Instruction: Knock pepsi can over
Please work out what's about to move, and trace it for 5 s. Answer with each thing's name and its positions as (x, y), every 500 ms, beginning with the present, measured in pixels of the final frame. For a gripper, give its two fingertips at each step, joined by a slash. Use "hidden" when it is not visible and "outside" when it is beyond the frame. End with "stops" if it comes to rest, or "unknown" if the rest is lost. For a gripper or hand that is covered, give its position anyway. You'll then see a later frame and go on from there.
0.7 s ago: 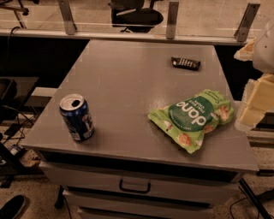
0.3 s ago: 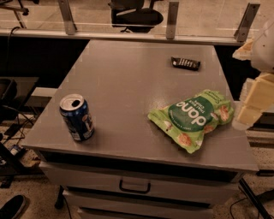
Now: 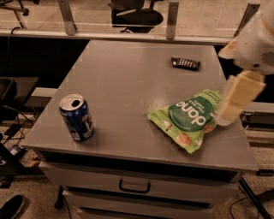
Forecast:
blue Pepsi can: (77, 118) (77, 118) (77, 118) (77, 118) (77, 118) (77, 118) (77, 118) (77, 118) (77, 116) (81, 110) (90, 97)
robot gripper: (222, 122)/(220, 54) (175, 121)/(178, 57) (140, 127)/(145, 64) (113, 135)/(120, 72) (96, 139)/(105, 77) (84, 141)/(95, 81) (77, 141)/(89, 82) (70, 141)/(84, 83) (67, 132)/(78, 88) (69, 117)/(76, 88) (80, 103)/(85, 76)

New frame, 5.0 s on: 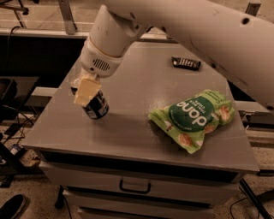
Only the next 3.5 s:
blue Pepsi can: (90, 97) (100, 90) (111, 84) (117, 87) (121, 88) (123, 90) (117, 95) (110, 99)
robot gripper: (80, 103)/(85, 76) (91, 96)/(94, 71) (103, 90)/(104, 67) (110, 94)/(110, 71) (114, 98)/(114, 74) (117, 101)/(116, 77) (121, 109)/(118, 72) (123, 115)/(120, 66)

